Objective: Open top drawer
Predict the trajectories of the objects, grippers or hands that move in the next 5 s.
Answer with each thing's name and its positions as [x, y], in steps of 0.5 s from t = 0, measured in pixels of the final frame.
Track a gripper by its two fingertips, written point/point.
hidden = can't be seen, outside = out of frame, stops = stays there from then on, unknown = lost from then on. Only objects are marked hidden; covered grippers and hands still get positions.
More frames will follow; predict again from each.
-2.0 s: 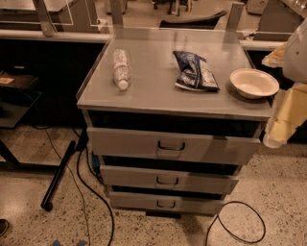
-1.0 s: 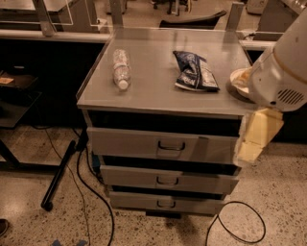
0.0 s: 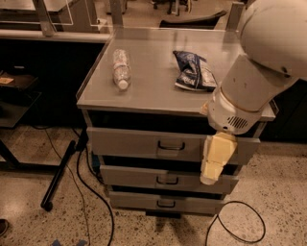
grey drawer with black handle: [173, 143] [173, 143] [173, 143] [173, 143] [173, 143] [173, 143] [173, 143] [173, 143] [173, 145] [172, 149] [172, 152]
robot gripper with yellow fingers: [201, 111]/[207, 182] [191, 124]/[195, 190] [181, 134]/[181, 190] [180, 136]/[179, 192] [172, 142]/[171, 197] [170, 141]/[168, 194] [170, 143]/[168, 194] [172, 142]/[170, 189] [173, 146]/[172, 194] [173, 153]/[173, 203] [174, 160]/[175, 212]

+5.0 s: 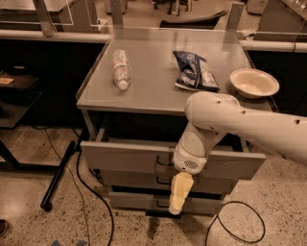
grey drawer with black handle: [172, 152] [172, 155] [172, 155] [172, 155] [172, 157] [172, 160] [172, 164] stops
robot gripper with yellow fingers: [174, 160]/[175, 212] [179, 164]/[183, 224] [176, 162]/[180, 221] [167, 162]/[169, 219] [166, 167]/[169, 224] [170, 174]/[173, 233] [175, 183]/[181, 244] [180, 185]/[190, 244] [186, 186]/[199, 244] [181, 186]/[191, 244] [176, 185]/[183, 244]

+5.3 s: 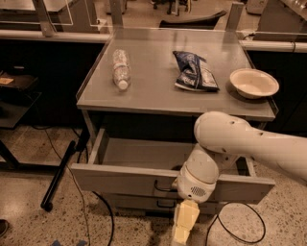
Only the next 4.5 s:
robot gripper with yellow fingers: [173, 184]/[178, 244] [173, 187]/[179, 244] [175, 195]/[185, 244] [192, 209]/[209, 244] [189, 206]/[207, 244] [191, 190]/[207, 244] [191, 177]/[202, 239] [191, 168]/[197, 228] [195, 173]/[199, 232] [200, 179]/[203, 239]

